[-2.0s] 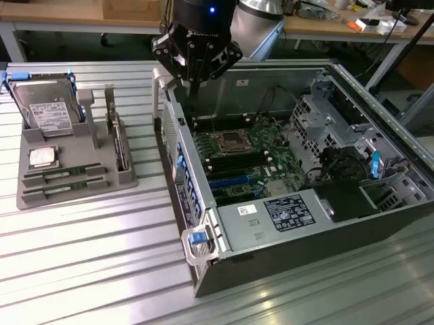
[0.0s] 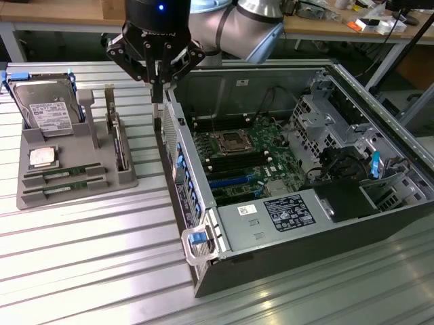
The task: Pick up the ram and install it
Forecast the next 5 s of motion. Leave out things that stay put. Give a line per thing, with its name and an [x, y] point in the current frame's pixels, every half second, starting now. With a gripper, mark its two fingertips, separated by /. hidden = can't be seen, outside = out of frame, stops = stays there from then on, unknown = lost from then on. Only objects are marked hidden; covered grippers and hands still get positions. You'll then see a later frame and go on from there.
gripper: [161, 99]/[161, 99] [152, 100]/[152, 100] [141, 100]/[141, 100] [135, 101]/[135, 101] [128, 101]/[128, 101] [123, 102]/[123, 102] [116, 102]/[116, 102] [111, 102]/[111, 102] [104, 103]/[104, 103] [99, 103]/[98, 103] [92, 104]/[92, 104]

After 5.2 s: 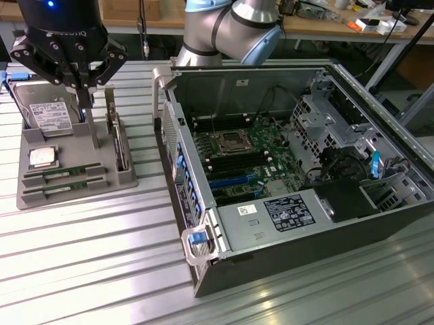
gripper: [90, 104]/[90, 104] [85, 104]/[85, 104] [80, 105]/[80, 105] [75, 105]/[75, 105] [71, 105]/[71, 105] [67, 106]/[67, 106] [59, 106]/[59, 106] [49, 107]/[49, 107] [41, 107]/[41, 107] [32, 108]/[32, 108] [28, 108]/[28, 108]

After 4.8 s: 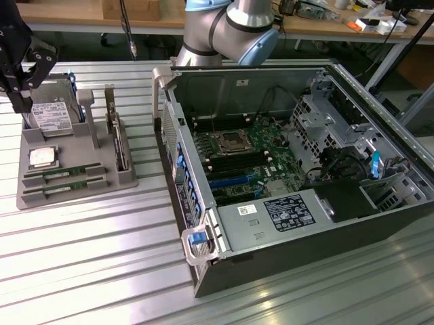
gripper: [27, 108]/[27, 108] [36, 109]/[36, 109] [48, 108]/[48, 108] stops

